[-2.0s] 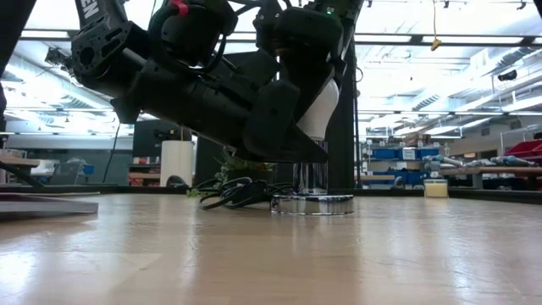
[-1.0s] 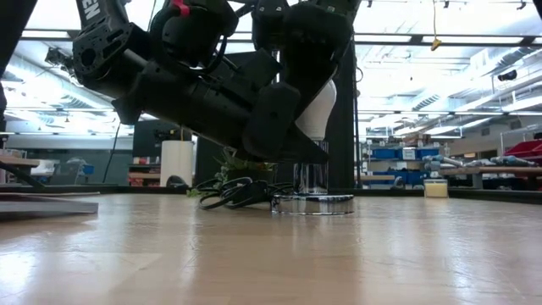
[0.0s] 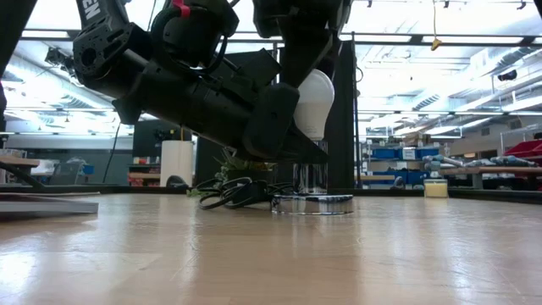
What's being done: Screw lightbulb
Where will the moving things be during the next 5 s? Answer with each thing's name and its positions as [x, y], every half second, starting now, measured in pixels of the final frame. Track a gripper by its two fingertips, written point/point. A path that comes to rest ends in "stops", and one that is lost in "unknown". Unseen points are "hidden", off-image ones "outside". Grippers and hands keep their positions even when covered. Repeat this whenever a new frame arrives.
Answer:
white light bulb: [311, 108] [351, 134] [391, 161] [508, 198] [540, 208] [540, 207] [540, 203] [540, 200] [458, 111] [405, 81] [372, 72]
chrome lamp base with cord: [312, 185] [312, 185] [312, 185] [297, 184] [293, 185] [294, 185] [297, 185] [301, 185] [314, 184] [318, 184] [320, 184]
robot's left gripper: [311, 160]/[326, 159] [311, 160]/[326, 160] [310, 160]/[326, 159] [296, 161]/[312, 163] [290, 156]/[310, 159] [289, 158]/[309, 162] [291, 160]/[310, 163] [293, 161]/[311, 164] [306, 166]/[319, 170] [314, 138]/[327, 142] [321, 107]/[335, 110]
robot's right gripper: [282, 95]/[289, 112] [289, 60]/[291, 81] [325, 52]/[313, 62] [437, 22]/[408, 53] outside/[522, 91] outside/[540, 146] outside/[535, 203] outside/[531, 220] [472, 125]/[432, 131] [378, 83]/[368, 106] [363, 75]/[358, 103]

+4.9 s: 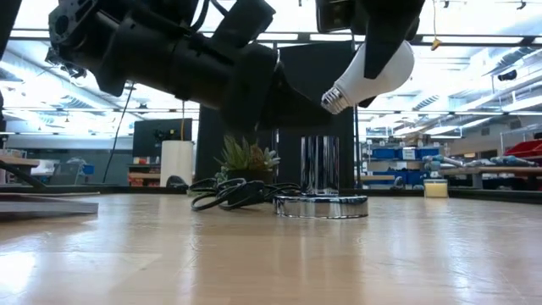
white light bulb: [373, 73] [366, 69] [351, 75] [334, 68] [331, 87] [324, 101] [320, 104] [320, 105] [315, 104] [312, 103] [319, 104]
robot's left gripper: [319, 110]/[332, 114] [320, 105]/[335, 108] [318, 88]/[334, 93] [306, 83]/[326, 83] [306, 139]/[324, 136] [312, 158]/[330, 157] [317, 152]/[332, 149] stops
robot's right gripper: [367, 78]/[361, 105] [357, 71]/[356, 103] [327, 72]/[333, 102] [308, 60]/[313, 91] [308, 96]/[308, 120] [299, 94]/[300, 118] [298, 104]/[297, 126] [299, 109]/[299, 128] [284, 113]/[299, 131] [274, 112]/[299, 130] [287, 113]/[301, 130]

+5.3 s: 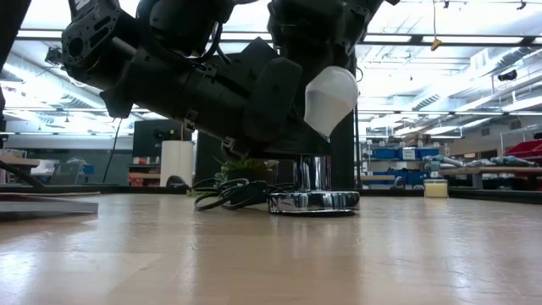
white light bulb: [327, 104] [326, 106] [324, 106] [313, 106] [311, 103] [310, 100] [308, 100] [308, 100] [308, 100] [305, 100] [303, 100]
robot's right gripper: [276, 105]/[288, 122] [300, 58]/[301, 77] [344, 75]/[322, 79] [323, 93]/[304, 94] [327, 69]/[308, 76] [323, 69]/[303, 82] [324, 58]/[304, 75] [320, 67]/[303, 82] [317, 75]/[298, 86] [300, 117]/[282, 118] [298, 133]/[291, 134]

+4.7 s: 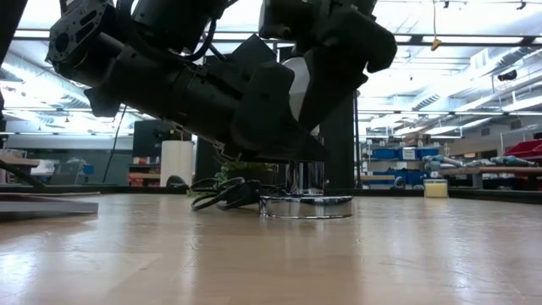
robot's left gripper: [308, 157]/[328, 153] [309, 156]/[329, 150] [305, 158]/[326, 154] [303, 163]/[323, 160] [307, 151]/[328, 149] [306, 152]/[326, 152] [293, 149]/[309, 152] [283, 144]/[298, 145] [276, 146]/[289, 142] [286, 157]/[300, 158] [296, 171]/[312, 173]
robot's right gripper: [300, 133]/[285, 131] [295, 132]/[297, 136] [291, 127]/[307, 138] [328, 109]/[325, 123] [351, 97]/[305, 97] [337, 101]/[296, 93] [348, 82]/[310, 85] [348, 71]/[312, 80] [339, 67]/[306, 78] [336, 63]/[305, 77] [312, 51]/[285, 66]

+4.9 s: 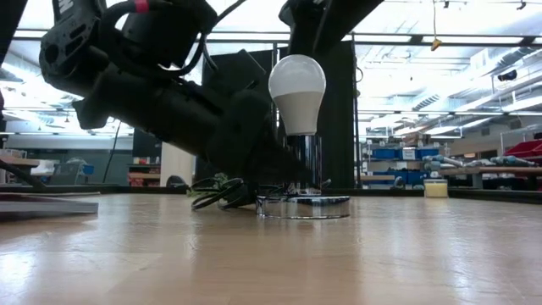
chrome lamp base with cord: [303, 184] [302, 184] [301, 184] [300, 184] [300, 184] [300, 184] [300, 184] [296, 184] [287, 184] [285, 184] [283, 184]
robot's left gripper: [295, 172]/[311, 174] [299, 166]/[314, 166] [302, 155]/[318, 153] [301, 160]/[317, 158] [300, 164]/[315, 163] [300, 164]/[315, 163] [300, 163]/[315, 162] [299, 161]/[315, 159] [301, 156]/[317, 153] [302, 151]/[317, 149] [294, 137]/[307, 135]
robot's right gripper: [318, 54]/[290, 69] [297, 46]/[273, 60] [298, 80]/[275, 84] [289, 86]/[270, 88] [297, 112]/[277, 110] [294, 125]/[278, 122] [292, 126]/[282, 126] [298, 119]/[298, 125] [284, 113]/[294, 123] [286, 114]/[291, 124] [288, 106]/[285, 117]

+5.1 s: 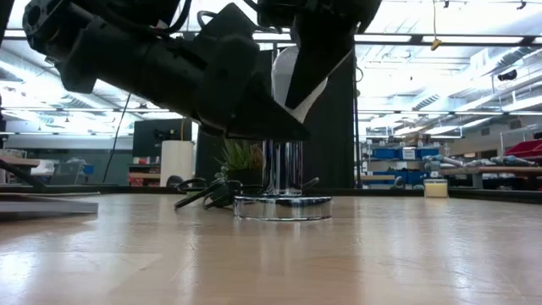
white light bulb: [296, 87] [300, 65] [300, 53] [295, 59] [291, 65] [294, 76] [302, 89] [305, 96] stops
chrome lamp base with cord: [282, 184] [282, 184] [285, 184] [292, 184] [299, 184] [304, 183] stops
robot's left gripper: [294, 134]/[307, 131] [289, 126]/[301, 123] [266, 126]/[276, 125] [260, 143]/[269, 138] [286, 174]/[295, 175] [299, 169]/[311, 170] [306, 159]/[318, 156] [306, 162]/[319, 160] stops
robot's right gripper: [290, 106]/[286, 116] [302, 79]/[289, 90] [310, 73]/[295, 84] [309, 76]/[294, 87] [290, 79]/[276, 90] [296, 90]/[282, 104] [306, 100]/[290, 111] [302, 126]/[285, 133] [294, 130]/[297, 137] [279, 130]/[306, 138] [289, 127]/[305, 136]

